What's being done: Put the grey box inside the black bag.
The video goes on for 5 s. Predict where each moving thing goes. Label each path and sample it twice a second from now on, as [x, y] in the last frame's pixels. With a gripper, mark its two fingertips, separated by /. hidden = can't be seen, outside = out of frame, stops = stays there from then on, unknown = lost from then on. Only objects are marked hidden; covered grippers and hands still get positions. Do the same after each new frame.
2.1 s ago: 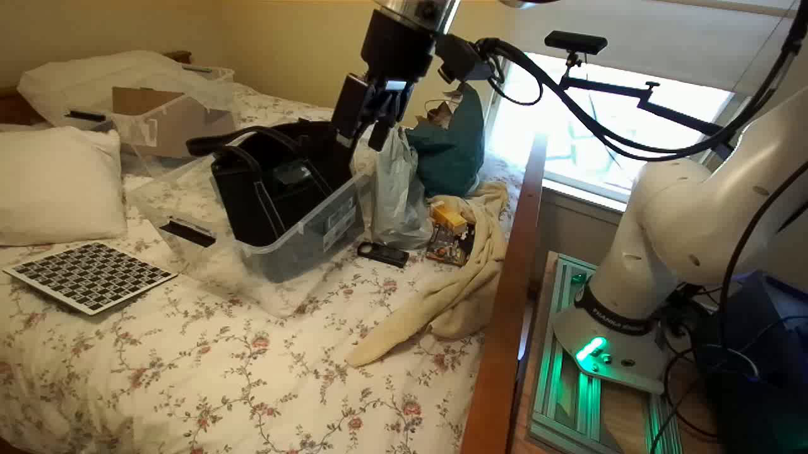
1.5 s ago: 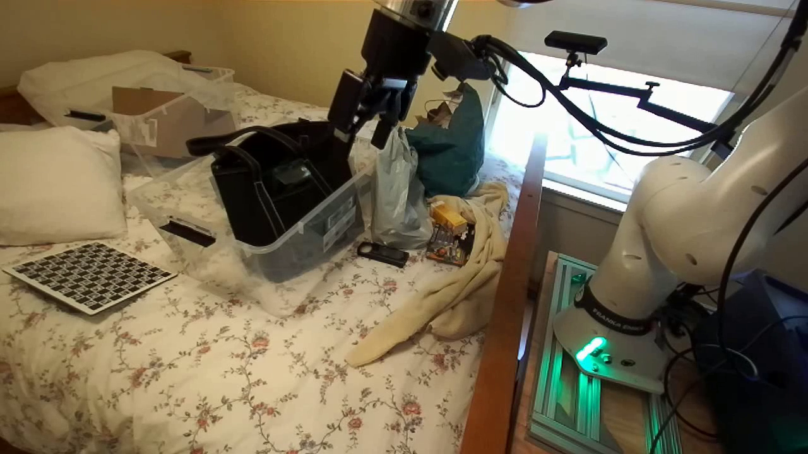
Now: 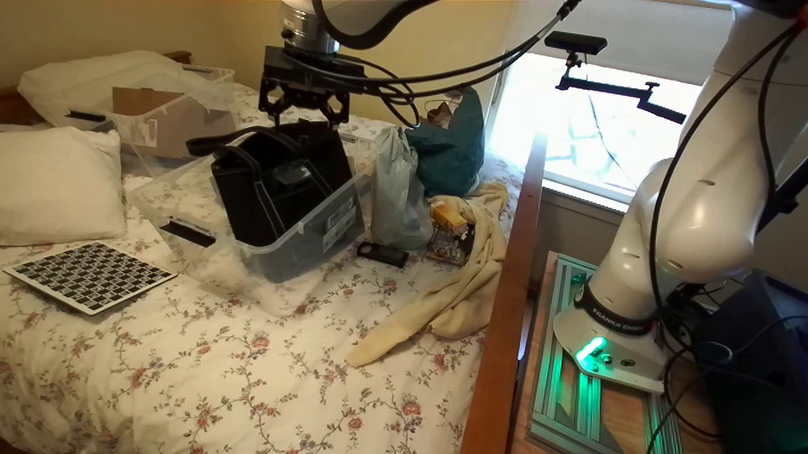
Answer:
grey box: [293, 177] [293, 177] [293, 177] [293, 177] [293, 177] [292, 178] [290, 179] [286, 168] [286, 143] [294, 124] [299, 119]
gripper: [327, 137]/[280, 131] [339, 147]/[296, 141] [325, 160]/[288, 153] [311, 167]/[277, 157] [305, 174]/[273, 164] [299, 181]/[268, 171] [292, 186]/[276, 180] [286, 173]/[273, 168] [293, 139]/[279, 133] [304, 117]/[290, 110] [311, 115]/[298, 108]

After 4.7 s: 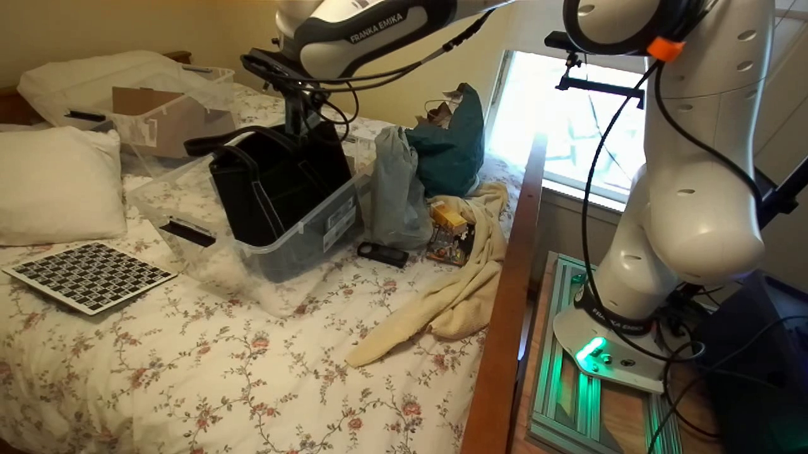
grey box: [297, 119] [301, 120] [301, 120] [301, 121] [305, 137] [316, 143] [316, 145] hidden hidden hidden hidden
gripper: [307, 114]/[294, 106] [310, 116]/[298, 108] [315, 121]/[304, 113] [306, 118]/[296, 110] [306, 132]/[296, 124] [323, 134]/[313, 129] [330, 134]/[320, 131] [315, 133]/[306, 127] [306, 144]/[298, 136] [310, 148]/[301, 142] [324, 149]/[313, 147]

